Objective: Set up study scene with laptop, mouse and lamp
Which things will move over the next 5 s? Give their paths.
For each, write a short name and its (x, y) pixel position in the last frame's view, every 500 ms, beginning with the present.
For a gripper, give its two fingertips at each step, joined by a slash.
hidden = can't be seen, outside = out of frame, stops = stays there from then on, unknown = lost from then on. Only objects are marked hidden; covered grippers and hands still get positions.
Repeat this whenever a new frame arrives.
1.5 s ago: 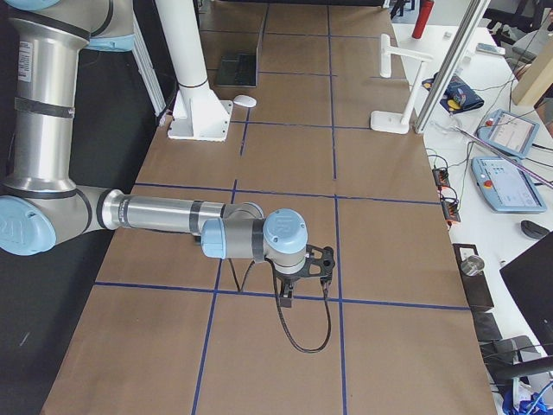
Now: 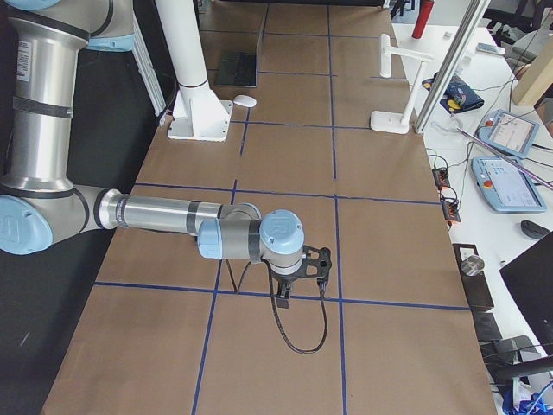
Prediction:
robot's left gripper: outside outside outside outside outside (268, 0)/(282, 6) (258, 16)/(273, 22) (253, 22)/(269, 26) (251, 24)/(267, 28) (245, 29)/(261, 35) (246, 33)/(261, 39)
robot's right gripper: (291, 268)/(287, 299) (291, 267)/(287, 298) (292, 266)/(288, 298) (293, 265)/(289, 297) (293, 265)/(289, 296) (297, 261)/(294, 293) stops

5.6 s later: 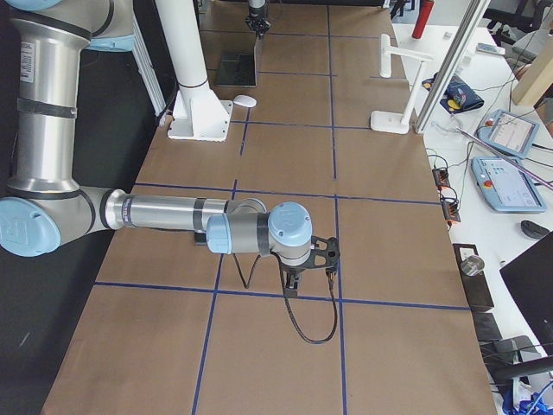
open grey laptop: (239, 65) (258, 65) (277, 64) (293, 68) (304, 82) (314, 96) (321, 109) (317, 115) stops
robot's left gripper: (255, 35)/(261, 37) (269, 26)/(270, 26) (287, 22)/(289, 22) (313, 29)/(314, 29) (332, 45)/(333, 45) (345, 60)/(346, 60) (335, 74)/(336, 74) (333, 82)/(335, 81) (335, 83)/(336, 83) (335, 84)/(337, 84) (324, 80)/(343, 77)

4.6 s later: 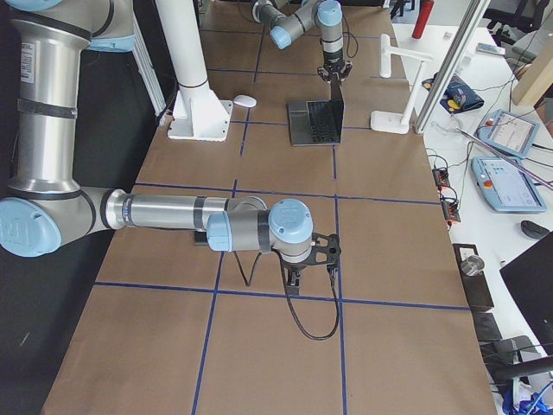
robot's left gripper: (334, 84)/(337, 84) (323, 78)/(343, 75) (312, 63)/(332, 61) (296, 55)/(312, 57) (285, 51)/(295, 57) (279, 52)/(289, 58) (277, 53)/(286, 59) stops
robot's right gripper: (299, 254)/(297, 286) (301, 253)/(299, 284) (303, 253)/(300, 284) (307, 247)/(305, 277) (304, 231)/(302, 260) (274, 230)/(272, 257) (253, 224)/(251, 249) (237, 224)/(235, 248) (223, 224)/(222, 247) (217, 229)/(215, 252) (216, 235)/(215, 252)

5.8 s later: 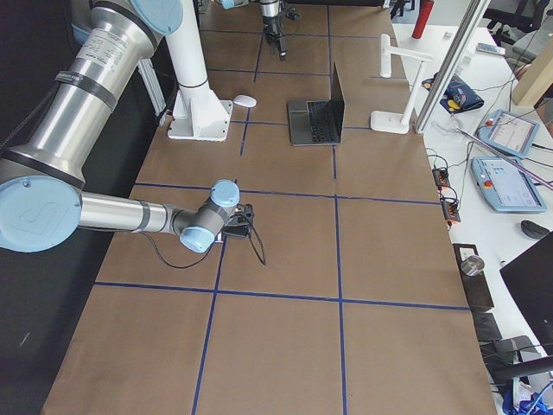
black mouse pad: (224, 227) (242, 206) (260, 185) (288, 164) (302, 158) (308, 161) stops
robot's left gripper: (273, 53)/(282, 59) (274, 53)/(282, 59) (274, 54)/(283, 60) (274, 54)/(284, 60) (276, 55)/(285, 62) (276, 55)/(286, 62) (274, 57)/(283, 64) (261, 65)/(264, 75) (246, 79)/(245, 90) (245, 88)/(243, 99) (245, 91)/(244, 102)
robot's right gripper: (219, 233)/(219, 233) (233, 215)/(233, 215) (258, 191)/(258, 191) (284, 167)/(284, 168) (303, 161)/(303, 161) (306, 162)/(306, 162) (307, 152)/(309, 170) (313, 150)/(314, 169) (321, 150)/(321, 170) (326, 154)/(329, 174) (328, 155)/(332, 175)

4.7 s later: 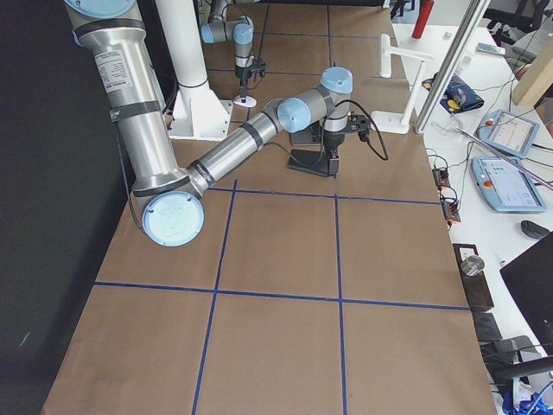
white computer mouse: (245, 101) (245, 101) (245, 101) (245, 101) (245, 101) (252, 99) (261, 101) (274, 112) (288, 124) (300, 135) (304, 143)
robot's left gripper: (245, 90)/(243, 101) (245, 92)/(244, 103) (246, 92)/(244, 103) (246, 93)/(245, 104) (247, 96)/(246, 103) (253, 93)/(253, 101) (266, 93)/(267, 100) (278, 104)/(280, 111) (291, 117)/(293, 125) (303, 130)/(306, 138) (309, 140)/(312, 147)
robot's right gripper: (327, 155)/(331, 175) (328, 155)/(332, 175) (328, 155)/(332, 175) (328, 155)/(332, 175) (329, 154)/(332, 174) (329, 155)/(332, 175) (330, 157)/(334, 178) (326, 184)/(331, 208) (318, 216)/(322, 243) (311, 226)/(314, 254) (310, 227)/(313, 255)

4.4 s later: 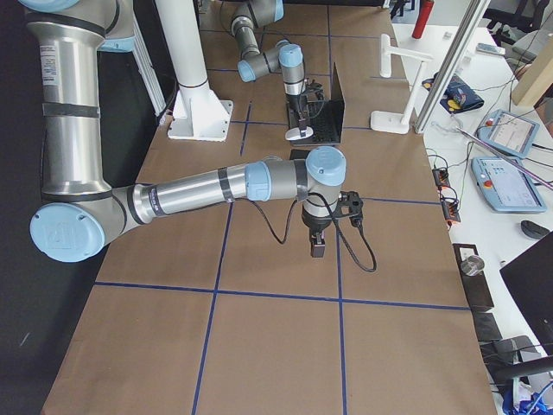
white computer mouse: (299, 133) (303, 142) (308, 150) (310, 154) stops
robot's left gripper: (301, 128)/(304, 136) (308, 138)/(311, 146) (311, 144)/(314, 152) (311, 144)/(315, 155) (313, 140)/(318, 151) (307, 115)/(311, 126) (294, 83)/(295, 92) (300, 55)/(298, 63) (311, 22)/(307, 30) outside/(312, 5) outside
robot's right gripper: (311, 225)/(315, 253) (310, 227)/(313, 255) (310, 226)/(313, 254) (311, 225)/(314, 253) (311, 228)/(314, 256) (312, 228)/(315, 256) (311, 229)/(314, 257) (308, 236)/(310, 264) (294, 251)/(296, 281) (280, 262)/(279, 293) (278, 267)/(276, 299)

